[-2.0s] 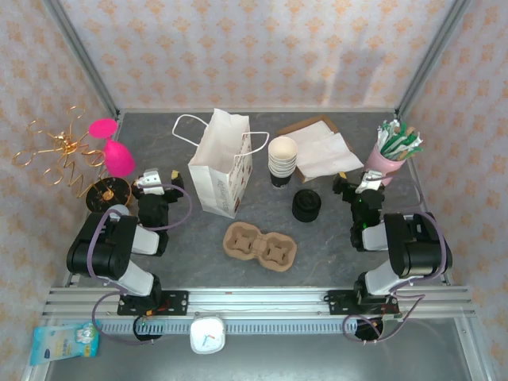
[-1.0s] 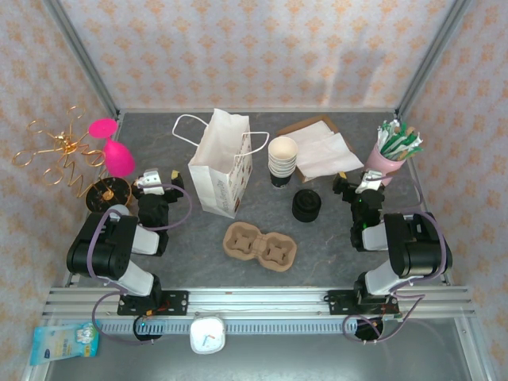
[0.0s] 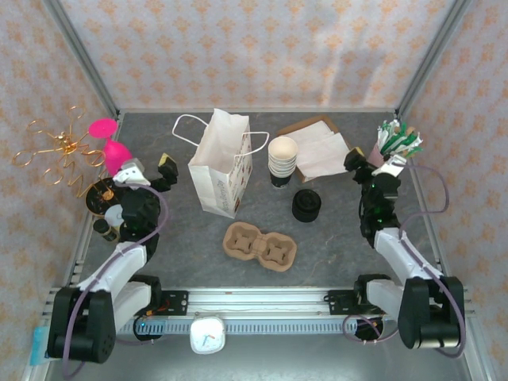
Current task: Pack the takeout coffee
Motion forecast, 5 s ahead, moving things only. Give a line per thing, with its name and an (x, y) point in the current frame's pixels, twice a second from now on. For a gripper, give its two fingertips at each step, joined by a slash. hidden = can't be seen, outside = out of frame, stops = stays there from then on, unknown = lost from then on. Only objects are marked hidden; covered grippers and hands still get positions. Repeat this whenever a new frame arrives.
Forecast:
black paper cup: (282, 156) (282, 156) (282, 156) (282, 156) (281, 156) (280, 155) (281, 153) (283, 150) (288, 147) (296, 144) (301, 139)
stack of paper cups: (282, 165) (282, 165) (282, 165) (282, 165) (281, 165) (280, 165) (281, 165) (285, 165) (290, 166) (294, 168) (294, 167)
robot's left gripper: (137, 164)/(164, 155) (151, 169)/(173, 159) (182, 175)/(205, 174) (228, 196)/(252, 204) stops
robot's right gripper: (358, 150)/(382, 163) (349, 144)/(370, 159) (300, 141)/(323, 148) (289, 147)/(305, 150) (289, 150)/(299, 151) (294, 148)/(297, 148) (294, 147)/(294, 147) (296, 141)/(296, 141) (302, 138)/(302, 138) (314, 139)/(314, 139) (322, 127)/(322, 127)

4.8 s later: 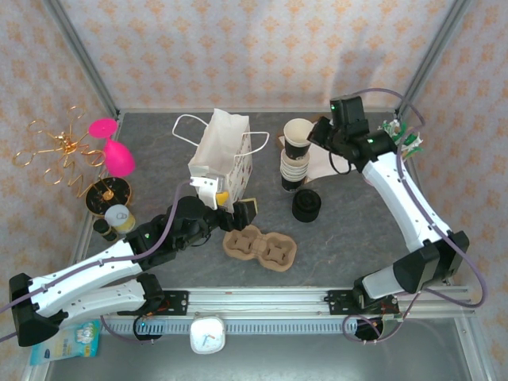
black paper cup: (298, 139) (305, 139) (292, 173) (281, 201) (280, 204) stops
robot's left gripper: (228, 193)/(254, 200) (226, 195)/(252, 202) (220, 199)/(246, 204) (215, 200)/(241, 203) (214, 202)/(240, 204) (214, 204)/(240, 206) (215, 205)/(241, 207) (220, 207)/(245, 210) stops
robot's right gripper: (317, 132)/(317, 132) (325, 132)/(325, 132) (309, 169)/(309, 169) (297, 192)/(297, 192) (295, 194)/(295, 194) (294, 197)/(295, 198) (296, 193)/(305, 195) (306, 190)/(324, 196) (299, 194)/(321, 201) (304, 192)/(324, 199) (306, 195)/(329, 201)

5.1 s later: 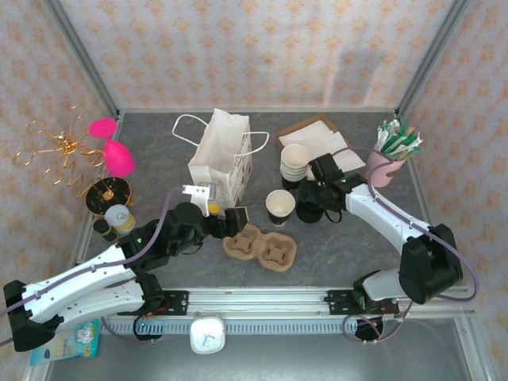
black cup lid: (310, 202) (310, 202) (310, 201) (310, 196) (306, 194) (293, 198) (279, 201) stops
robot's left gripper: (219, 206)/(245, 209) (219, 206)/(245, 209) (219, 206)/(245, 209) (219, 206)/(245, 209) (213, 205)/(240, 208) (208, 206)/(235, 208) stops
robot's right gripper: (305, 195)/(328, 201) (305, 196)/(325, 201) (306, 196)/(324, 200) (308, 187)/(327, 192) (293, 181)/(312, 183) (275, 197)/(294, 195) (273, 197)/(293, 196) stops

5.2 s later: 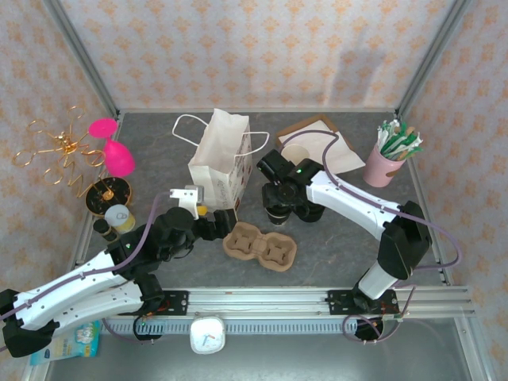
robot's left gripper: (206, 208)/(233, 210) (206, 208)/(233, 210) (206, 208)/(233, 209) (207, 208)/(233, 210) (207, 209)/(234, 210) (207, 209)/(234, 210) (207, 209)/(234, 210) (207, 209)/(234, 210) (207, 209)/(234, 210) (199, 214)/(226, 216) (200, 226)/(225, 226)
robot's right gripper: (271, 200)/(290, 198) (270, 200)/(289, 198) (270, 201)/(289, 199) (270, 202)/(290, 199) (269, 203)/(291, 200) (268, 205)/(293, 202) (270, 206)/(293, 203) (270, 206)/(293, 203) (267, 199)/(294, 197) (264, 210)/(292, 213) (249, 245)/(270, 251)

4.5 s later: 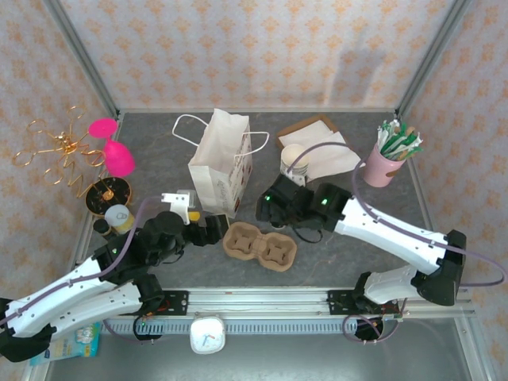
robot's left gripper: (199, 214)/(226, 216) (200, 225)/(225, 226) (196, 225)/(221, 224) (195, 225)/(220, 224) (195, 225)/(220, 223) (195, 224)/(219, 223) (194, 224)/(219, 222) (196, 227)/(221, 225) (203, 235)/(220, 232) (201, 234)/(218, 230) (201, 232)/(217, 228)
robot's right gripper: (264, 209)/(293, 212) (249, 245)/(270, 251) (250, 243)/(267, 248) (253, 243)/(267, 247) (254, 243)/(266, 246) (254, 243)/(266, 245) (253, 243)/(265, 245) (252, 241)/(265, 244) (253, 245)/(267, 248) (248, 242)/(265, 244) (251, 246)/(267, 247)

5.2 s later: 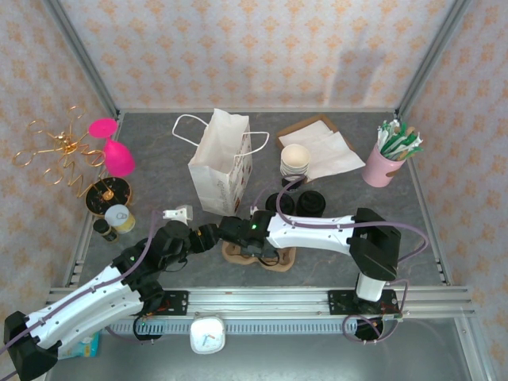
brown pulp cup carrier: (259, 248) (258, 248) (258, 248) (258, 246) (258, 244) (258, 243) (259, 243) (257, 244) (258, 241) (260, 238) (260, 236)
robot's left gripper: (201, 232)/(217, 228) (201, 232)/(217, 228) (201, 233)/(218, 229) (201, 233)/(218, 229) (204, 234)/(218, 230) (220, 234)/(228, 232) (226, 233)/(227, 233) (227, 232)/(228, 232) (228, 229)/(228, 229) (228, 224)/(228, 224) (227, 225)/(230, 224)
robot's right gripper: (252, 246)/(267, 247) (252, 246)/(266, 246) (253, 245)/(266, 246) (252, 242)/(265, 243) (253, 239)/(266, 240) (253, 238)/(266, 239) (253, 239)/(266, 240) (249, 242)/(268, 244) (248, 241)/(266, 244) (247, 236)/(263, 241) (252, 234)/(264, 238)

